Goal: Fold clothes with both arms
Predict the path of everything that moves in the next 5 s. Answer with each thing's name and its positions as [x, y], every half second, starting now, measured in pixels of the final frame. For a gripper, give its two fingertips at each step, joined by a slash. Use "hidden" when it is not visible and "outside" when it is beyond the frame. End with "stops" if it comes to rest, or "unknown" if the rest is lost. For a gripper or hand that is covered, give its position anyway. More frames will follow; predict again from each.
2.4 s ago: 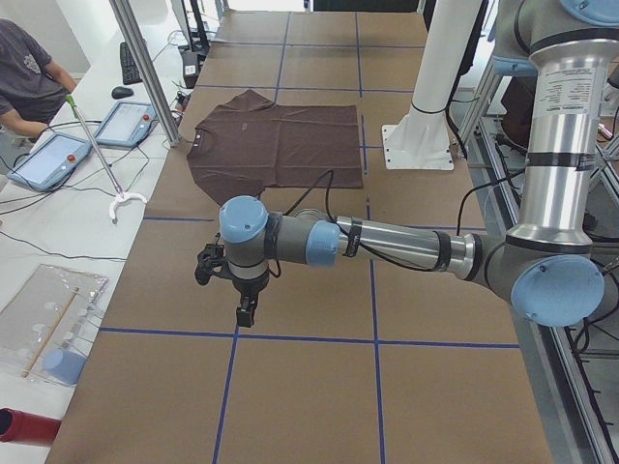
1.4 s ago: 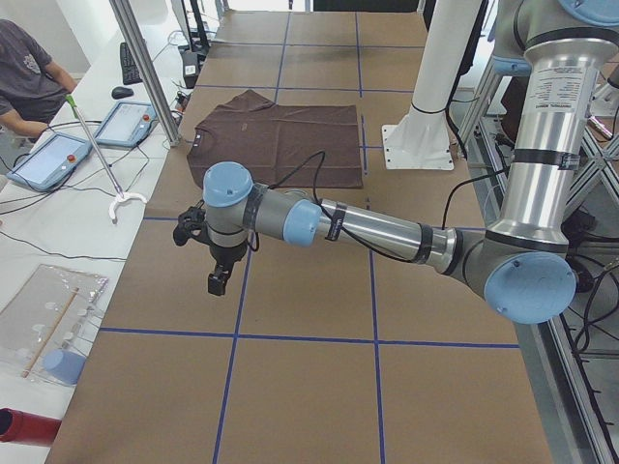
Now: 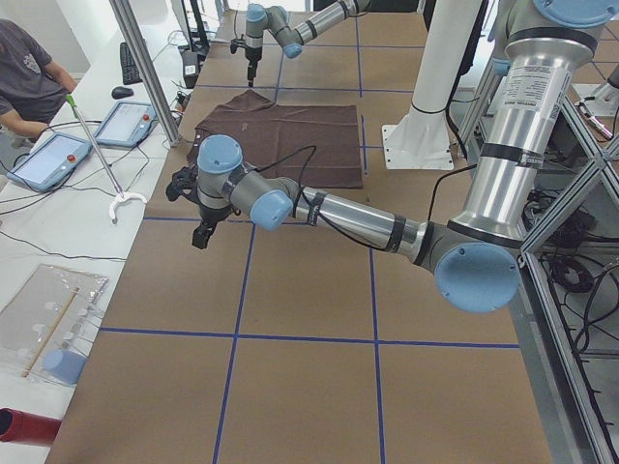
robot's left gripper: [203, 245]/[220, 220] [203, 243]/[220, 218] [203, 242]/[220, 217] [203, 242]/[220, 217] [203, 242]/[220, 217] [203, 242]/[220, 217] [203, 242]/[220, 217] [203, 242]/[220, 217] [199, 224]/[214, 200] [224, 195]/[229, 173] [228, 206]/[228, 186]
robot's right gripper: [251, 88]/[254, 79] [249, 93]/[252, 84] [250, 96]/[253, 87] [250, 97]/[252, 90] [249, 95]/[249, 94] [242, 95]/[242, 95] [237, 112]/[237, 111] [239, 122]/[239, 120] [243, 119]/[245, 110] [255, 95]/[260, 85] [258, 88]/[264, 79]

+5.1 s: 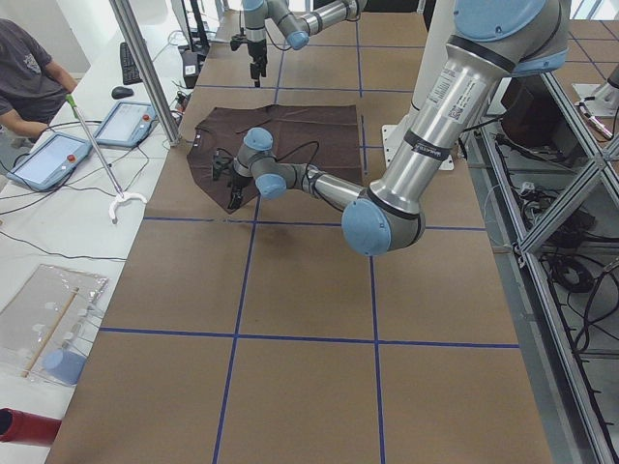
robot's left gripper: [229, 208]/[229, 188] [230, 215]/[230, 196] [228, 217]/[228, 198] [229, 218]/[229, 200] [229, 216]/[229, 203] [228, 212]/[228, 204] [228, 198]/[228, 197] [224, 164]/[224, 163] [230, 149]/[230, 149] [235, 148]/[235, 148] [237, 149]/[237, 148]

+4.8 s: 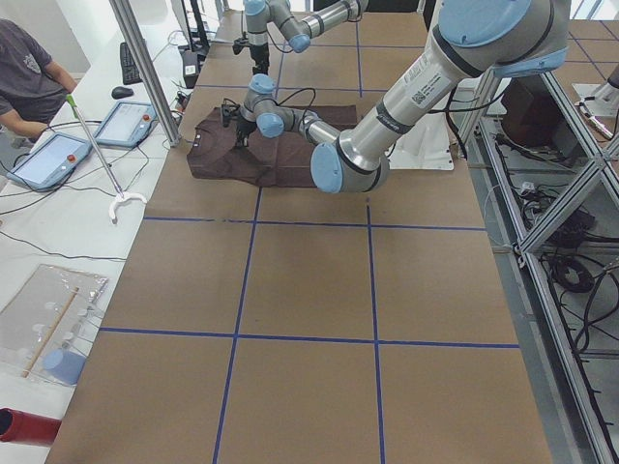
robot's left gripper: [237, 149]/[237, 148] [239, 148]/[238, 140] [252, 147]/[251, 129] [264, 151]/[266, 132] [269, 148]/[270, 129] [269, 147]/[270, 128] [270, 147]/[271, 128] [269, 148]/[270, 128] [270, 148]/[271, 129] [301, 156]/[297, 136] [353, 172]/[343, 155]
robot's right gripper: [261, 91]/[266, 81] [262, 92]/[267, 83] [276, 98]/[280, 89] [316, 104]/[320, 94] [341, 110]/[345, 100] [347, 111]/[351, 101] [350, 111]/[353, 101] [351, 111]/[354, 105] [353, 109]/[353, 108] [352, 104]/[353, 104] [352, 100]/[352, 100]

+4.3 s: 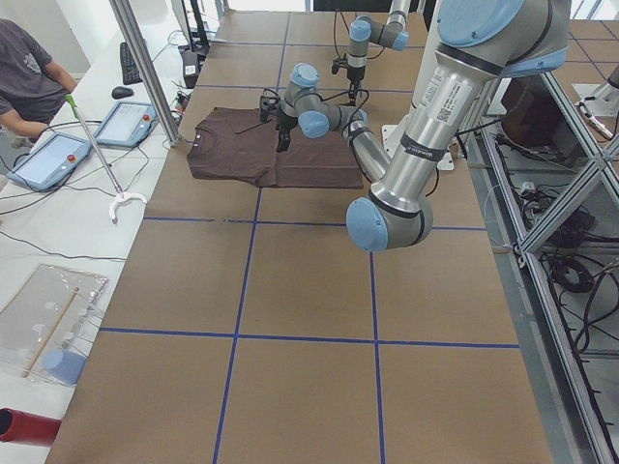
robot's left gripper: [279, 151]/[279, 132] [334, 166]/[326, 148] [363, 177]/[352, 162] [364, 187]/[352, 172] [365, 191]/[354, 175] [366, 192]/[355, 176] [367, 193]/[355, 177] [365, 192]/[356, 180] [360, 187]/[359, 185] [359, 182]/[359, 181] [366, 169]/[365, 169]
robot's right gripper: [352, 106]/[353, 106] [352, 101]/[352, 101] [351, 99]/[351, 99] [350, 99]/[350, 98] [349, 98]/[349, 98] [349, 98]/[349, 98] [349, 98]/[349, 98] [349, 98]/[349, 98] [349, 98]/[349, 98] [349, 97]/[349, 97] [361, 91]/[362, 90]

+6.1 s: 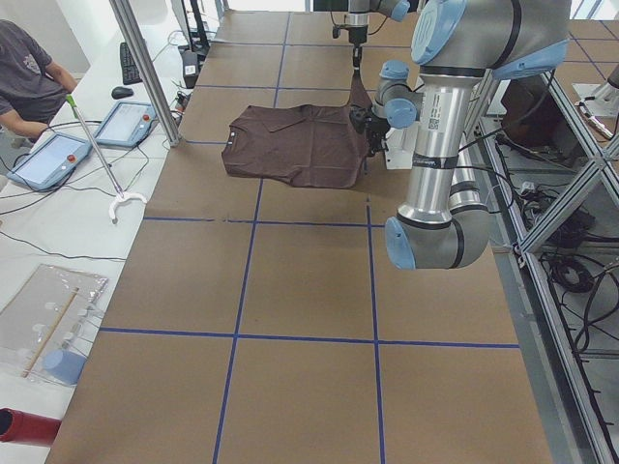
dark brown T-shirt: [300, 143] [291, 143] [281, 143] [275, 143] [271, 143] stops
robot's left gripper: [370, 157]/[369, 156] [325, 151]/[325, 150] [289, 157]/[289, 156] [263, 160]/[263, 159] [245, 164]/[245, 163] [238, 169]/[238, 168] [236, 167]/[236, 166] [237, 166]/[237, 166] [238, 169]/[239, 158] [243, 167]/[244, 150] [244, 163]/[246, 145]
robot's right gripper: [356, 77]/[356, 77] [326, 74]/[326, 74] [294, 77]/[294, 77] [271, 83]/[271, 83] [256, 89]/[256, 88] [252, 91]/[252, 90] [251, 90]/[251, 90] [250, 91]/[251, 90] [253, 92]/[258, 84] [284, 97]/[288, 89] [297, 109]/[301, 100]

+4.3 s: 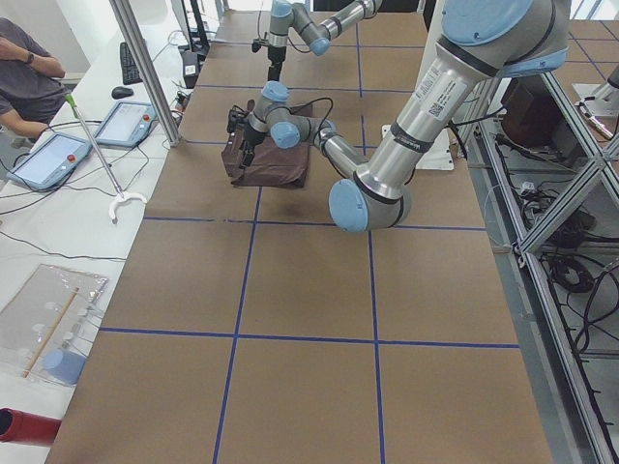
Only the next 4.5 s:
dark brown T-shirt: [268, 145] [268, 145] [268, 145] [276, 142] [293, 135] [309, 128] [318, 125] stops
robot's left gripper: [241, 168]/[242, 152] [244, 165]/[245, 148] [245, 161]/[246, 144] [245, 159]/[246, 142] [245, 156]/[246, 139] [248, 149]/[250, 131] [263, 146]/[265, 127] [308, 161]/[304, 144] [329, 167]/[322, 150] [328, 165]/[323, 153]
robot's right gripper: [271, 92]/[276, 85] [294, 107]/[298, 98] [301, 110]/[304, 101] [306, 111]/[308, 104] [316, 105]/[316, 105] [352, 98]/[352, 98] [376, 98]/[376, 96] [354, 96]/[354, 89] [339, 89]/[340, 83] [338, 89]/[339, 83]

